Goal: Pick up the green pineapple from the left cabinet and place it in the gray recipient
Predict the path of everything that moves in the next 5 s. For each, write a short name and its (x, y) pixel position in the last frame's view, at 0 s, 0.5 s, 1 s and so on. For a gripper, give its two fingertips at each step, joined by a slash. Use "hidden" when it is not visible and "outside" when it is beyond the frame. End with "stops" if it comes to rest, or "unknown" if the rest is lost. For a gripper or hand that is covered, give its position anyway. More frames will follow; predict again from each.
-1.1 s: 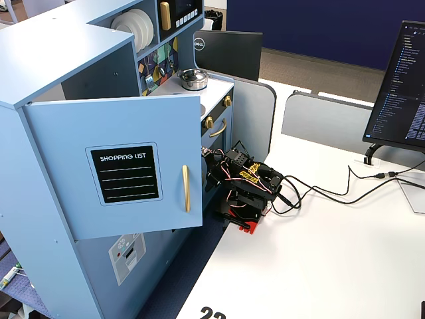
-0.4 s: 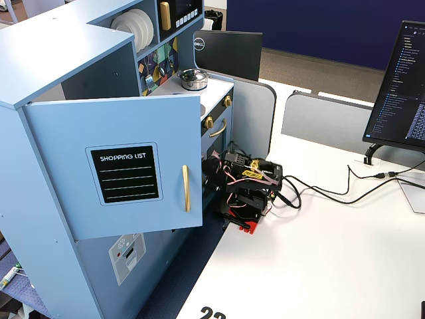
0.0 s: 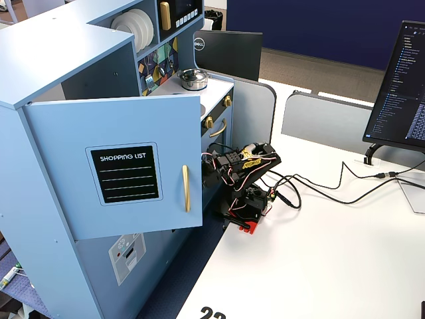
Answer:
black robot gripper: (181, 190)/(183, 185) (165, 181)/(170, 167) (155, 182)/(161, 168) (150, 183)/(155, 172) (145, 183)/(149, 175) (153, 181)/(155, 174) (175, 123)/(178, 117) (154, 103)/(159, 98) (147, 118)/(156, 106) (183, 153)/(186, 144) (200, 188)/(201, 186)

